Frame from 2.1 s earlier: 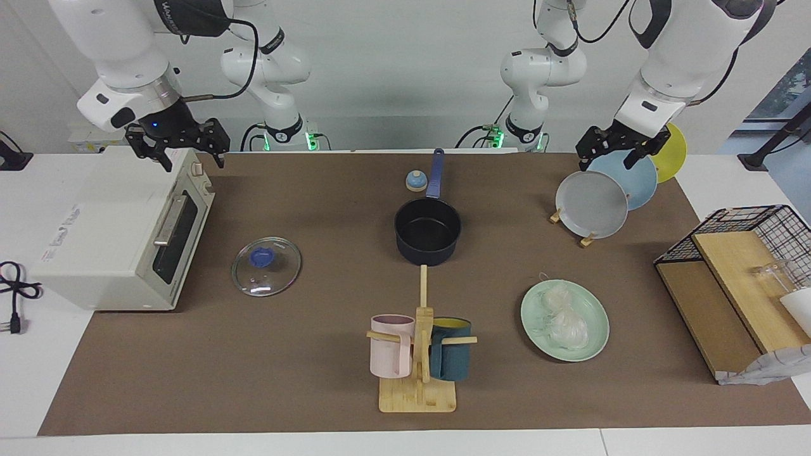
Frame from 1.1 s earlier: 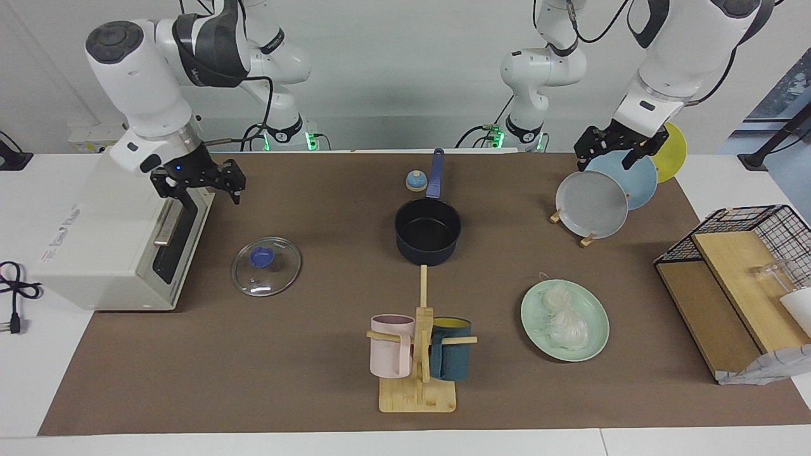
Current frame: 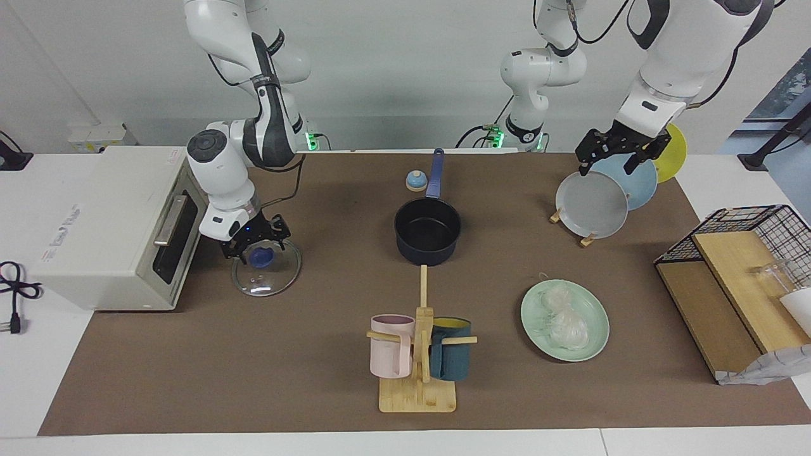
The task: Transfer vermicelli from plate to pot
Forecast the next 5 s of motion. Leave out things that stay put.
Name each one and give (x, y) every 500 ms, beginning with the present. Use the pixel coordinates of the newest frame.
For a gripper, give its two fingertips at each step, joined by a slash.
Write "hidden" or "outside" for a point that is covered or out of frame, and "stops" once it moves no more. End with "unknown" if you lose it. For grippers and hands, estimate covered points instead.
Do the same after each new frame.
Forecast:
glass lid with blue knob: (266, 266) (266, 266) (267, 266) (269, 265) (266, 259) (263, 238) (263, 211) (267, 203) (271, 203) (280, 203) (346, 211)
white vermicelli bundle: (564, 318) (564, 318) (564, 318) (564, 318) (566, 318) (566, 293) (507, 233) (459, 216) (444, 224) (431, 232) (431, 232)
robot's left gripper: (585, 173)/(627, 170) (574, 225)/(613, 223) (556, 290)/(592, 289) (551, 308)/(587, 308) (559, 311)/(574, 311) (564, 294)/(573, 294) (507, 209)/(517, 209) (428, 206)/(437, 207) (429, 221)/(437, 221) (436, 222)/(464, 223) (549, 205)/(589, 205)
robot's right gripper: (246, 262)/(281, 249) (248, 266)/(281, 251) (252, 265)/(278, 254) (255, 264)/(278, 254) (250, 259)/(274, 247) (248, 240)/(273, 230) (248, 201)/(275, 191) (249, 201)/(276, 191) (249, 203)/(276, 193) (263, 200)/(290, 192) (341, 191)/(368, 188)

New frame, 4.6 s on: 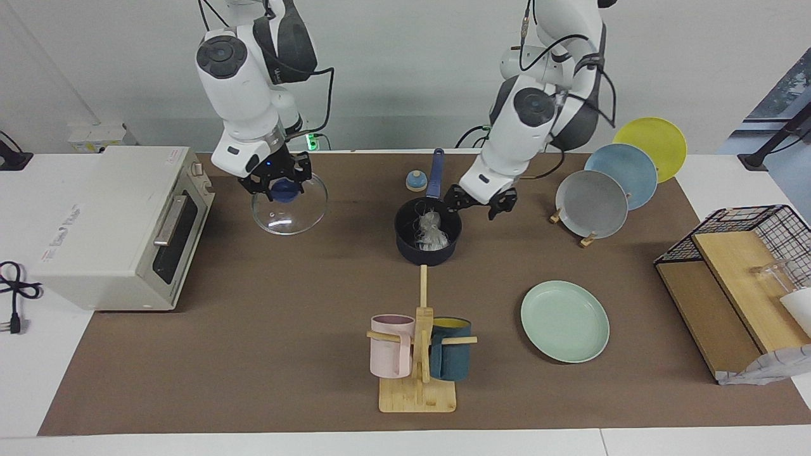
glass lid with blue knob: (289, 201) (366, 214) (426, 225) stops
robot's left gripper: (455, 218)/(490, 219) (565, 201)/(605, 199) (580, 174)/(623, 172) (579, 173)/(622, 170) (587, 168)/(630, 164) stops
robot's right gripper: (273, 198)/(301, 191) (367, 194)/(394, 191) (417, 219)/(442, 218) (421, 219)/(446, 218) (421, 219)/(445, 217) (417, 215)/(441, 215) (419, 214)/(443, 215) (417, 215)/(441, 216) (402, 218)/(439, 218) (316, 210)/(358, 211) (206, 165)/(252, 166)

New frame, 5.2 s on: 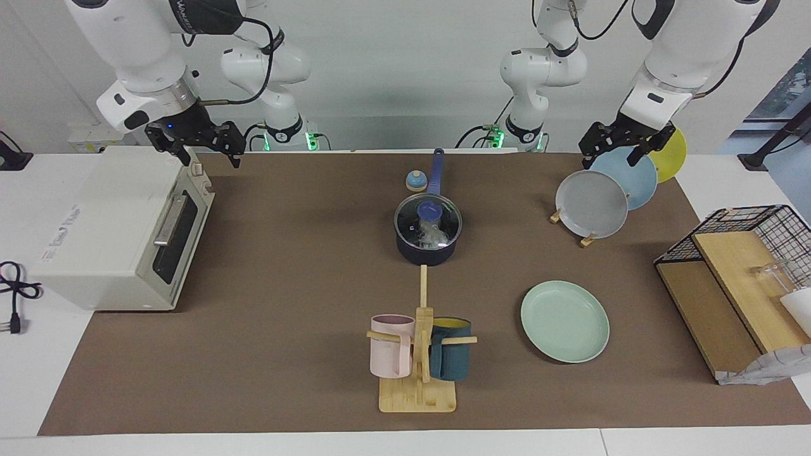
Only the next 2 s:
robot's right gripper: (190, 162)/(235, 164) (185, 165)/(230, 168) (174, 166)/(220, 168) stops

